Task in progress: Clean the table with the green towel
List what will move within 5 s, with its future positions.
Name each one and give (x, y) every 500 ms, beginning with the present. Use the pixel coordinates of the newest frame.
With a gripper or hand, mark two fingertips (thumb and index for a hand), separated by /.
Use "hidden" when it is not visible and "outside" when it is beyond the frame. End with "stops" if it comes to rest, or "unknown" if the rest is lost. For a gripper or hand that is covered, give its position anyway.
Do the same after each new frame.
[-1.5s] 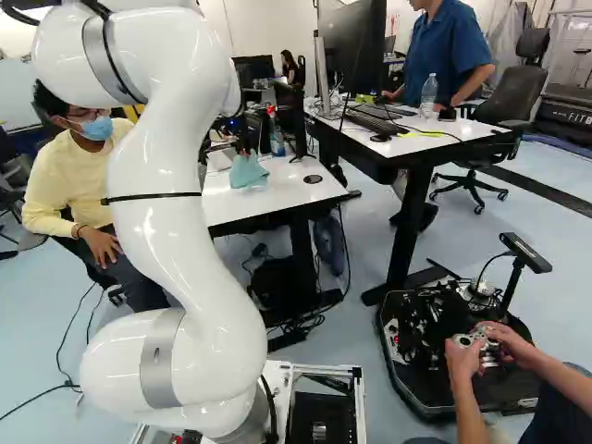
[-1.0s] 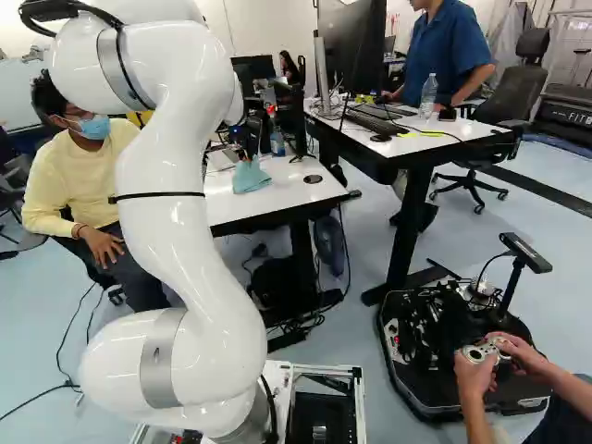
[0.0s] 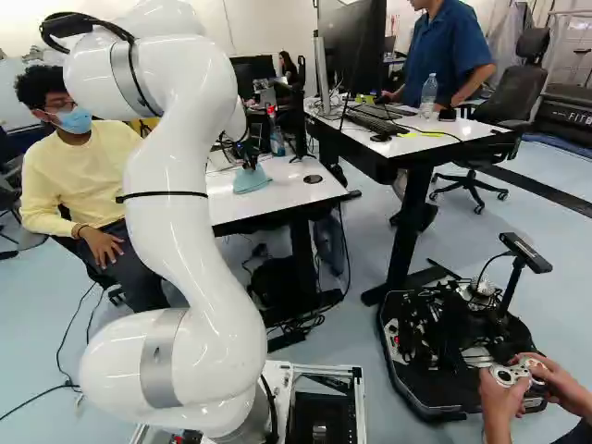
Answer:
green towel: (250, 179) (249, 180) (249, 180) (249, 182) (249, 182) (248, 182) (242, 180) (236, 184) (243, 186) (252, 185) (253, 181)
robot gripper: (247, 169)/(253, 168) (246, 170)/(251, 169) (244, 171)/(250, 170) (243, 176)/(249, 175) (243, 176)/(249, 175) (242, 175)/(248, 174) (236, 174)/(241, 173) (229, 177)/(235, 176) (237, 179)/(243, 178) (248, 177)/(254, 176) (249, 174)/(255, 173)
standing person's right hand: (438, 105)/(432, 108) (438, 105)/(432, 108) (438, 105)/(432, 108) (438, 105)/(432, 108) (438, 105)/(432, 108) (440, 105)/(434, 108) (441, 106)/(436, 110) (440, 110)/(444, 115) (436, 108)/(439, 115) (434, 107)/(435, 114) (430, 103)/(428, 109)

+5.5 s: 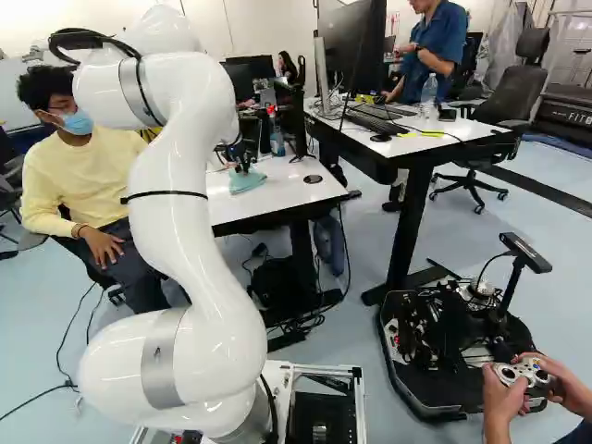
green towel: (246, 179) (237, 185) (236, 190) (243, 187) (250, 184) (256, 182) (254, 181) (253, 180) (252, 176) (250, 171) (248, 166)
silver game controller: (522, 375) (521, 374) (519, 374) (519, 374) (519, 374) (520, 375) (523, 376) (522, 376) (517, 372) (510, 367) (503, 362)
robot gripper: (240, 173)/(246, 172) (229, 178)/(235, 177) (228, 182)/(234, 181) (237, 180)/(243, 179) (246, 177)/(252, 176) (253, 175)/(258, 174) (250, 173)/(255, 172) (248, 170)/(253, 169) (246, 163)/(251, 162) (244, 157)/(249, 156) (241, 150)/(247, 149)
operator's left hand: (524, 378)/(489, 364) (529, 382)/(489, 364) (531, 378)/(488, 364) (525, 377)/(488, 364) (520, 376)/(488, 365) (518, 373)/(488, 365) (528, 375)/(491, 365) (529, 376)/(491, 365) (523, 371)/(486, 362) (515, 366)/(480, 357) (508, 360)/(474, 352)
operator's right hand: (536, 362)/(515, 358) (536, 362)/(515, 358) (536, 363)/(515, 358) (536, 363)/(515, 358) (536, 363)/(515, 358) (536, 363)/(516, 358) (537, 365)/(519, 358) (537, 369)/(520, 358) (532, 368)/(515, 355) (523, 362)/(508, 350) (515, 356)/(501, 345)
seated person's left hand: (124, 241)/(122, 254) (123, 241)/(122, 254) (120, 244)/(115, 262) (104, 248)/(96, 265) (89, 252)/(78, 269) (76, 255)/(63, 272) (83, 251)/(70, 268) (91, 242)/(82, 258) (96, 237)/(89, 252) (98, 235)/(93, 249) (100, 232)/(96, 247)
seated person's right hand: outside outside outside outside outside (105, 234)/(109, 241) (111, 230)/(115, 236) (116, 221)/(121, 227) outside outside outside
standing person's right hand: (405, 47)/(399, 50) (415, 8)/(415, 2) (416, 12)/(415, 6) (417, 10)/(415, 4) stops

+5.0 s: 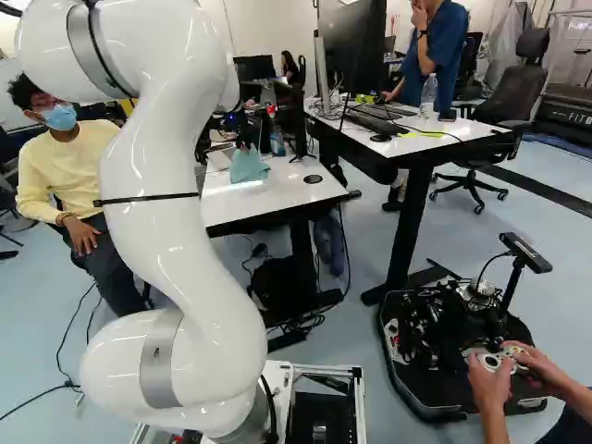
green towel: (248, 166) (246, 160) (244, 154) (243, 153) (242, 154) (242, 159) (254, 160) (268, 158) (282, 157) (295, 156) (303, 155)
robot gripper: (241, 150)/(247, 149) (241, 144)/(246, 143) (240, 139)/(246, 138) (240, 136)/(245, 135) (237, 138)/(242, 137) (238, 142)/(243, 141) (251, 142)/(256, 142) (265, 141)/(271, 140) (279, 139)/(285, 138) (293, 138)/(299, 137) (302, 137)/(308, 136)

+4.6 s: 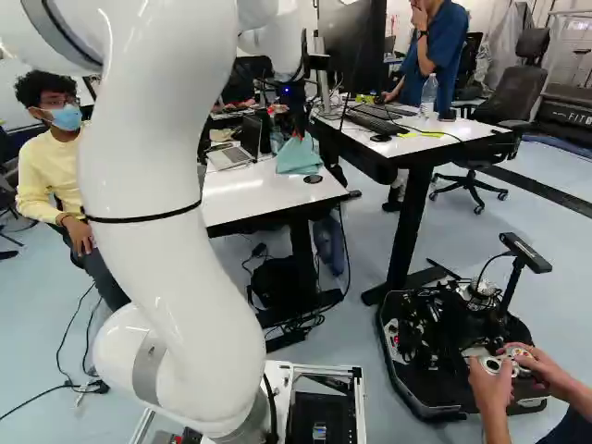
green towel: (298, 155) (304, 155) (309, 154) (311, 160) (313, 177) (314, 183) stops
silver game controller: (505, 364) (506, 364) (508, 364) (510, 364) (510, 364) (510, 364) (510, 364) (511, 364) (516, 369) (520, 373) (549, 385)
robot gripper: (296, 138)/(302, 137) (304, 137)/(309, 136) (309, 137)/(314, 136) (306, 135)/(319, 135) (297, 132)/(328, 135) (287, 131)/(326, 135) (277, 132)/(317, 136) (269, 134)/(309, 136) (269, 137)/(307, 139) (269, 140)/(306, 142) (270, 149)/(306, 151)
operator's left hand: (507, 361)/(474, 356) (510, 361)/(474, 356) (511, 363)/(474, 356) (511, 364)/(474, 356) (511, 364)/(474, 356) (512, 365)/(475, 356) (515, 366)/(478, 356) (515, 367)/(480, 356) (506, 365)/(483, 358) (498, 364)/(485, 361) (524, 376)/(509, 373)
operator's right hand: (516, 358)/(498, 350) (516, 356)/(498, 350) (519, 353)/(498, 350) (523, 350)/(498, 350) (522, 350)/(498, 350) (522, 349)/(499, 349) (522, 349)/(500, 348) (523, 350)/(502, 347) (526, 354)/(506, 349) (529, 359)/(510, 352) (558, 371)/(531, 364)
standing person's left hand: (388, 98)/(381, 93) (388, 98)/(381, 93) (388, 98)/(381, 93) (388, 98)/(381, 93) (388, 98)/(381, 93) (387, 98)/(381, 94) (386, 98)/(380, 95) (386, 97)/(379, 95) (388, 95)/(381, 93) (389, 92)/(382, 92) (382, 107)/(374, 108)
standing person's right hand: (418, 6)/(413, 0) (418, 6)/(413, 0) (418, 6)/(413, 0) (418, 6)/(413, 0) (418, 6)/(413, 0) (419, 7)/(413, 1) (419, 9)/(413, 4) (419, 18)/(412, 14) (413, 56)/(406, 55) (407, 94)/(400, 96) (394, 108)/(387, 110)

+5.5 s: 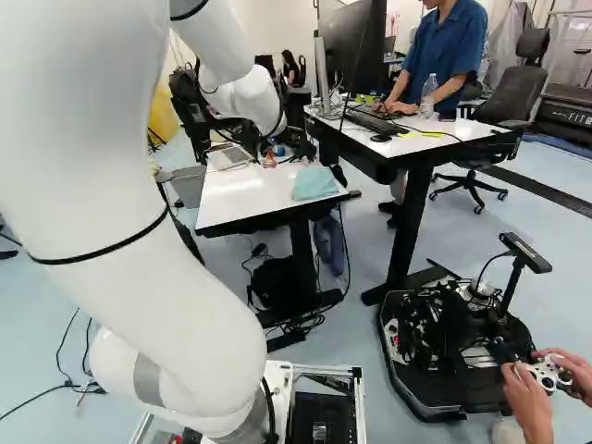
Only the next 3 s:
silver game controller: (543, 375) (537, 376) (531, 377) (529, 378) stops
robot gripper: (269, 166)/(303, 167) (267, 194)/(302, 193) (265, 221)/(302, 218) (262, 239)/(299, 236) (259, 254)/(297, 251) (258, 262)/(296, 257) (258, 264)/(296, 259)
operator's left hand: (518, 365)/(506, 364) (516, 366)/(501, 365) (513, 366)/(497, 367) (505, 367)/(493, 368) (500, 369)/(490, 370) stops
operator's right hand: (553, 358)/(533, 353) (546, 361)/(526, 355) (539, 364)/(519, 356) (538, 365)/(517, 356) (536, 365)/(514, 356) stops

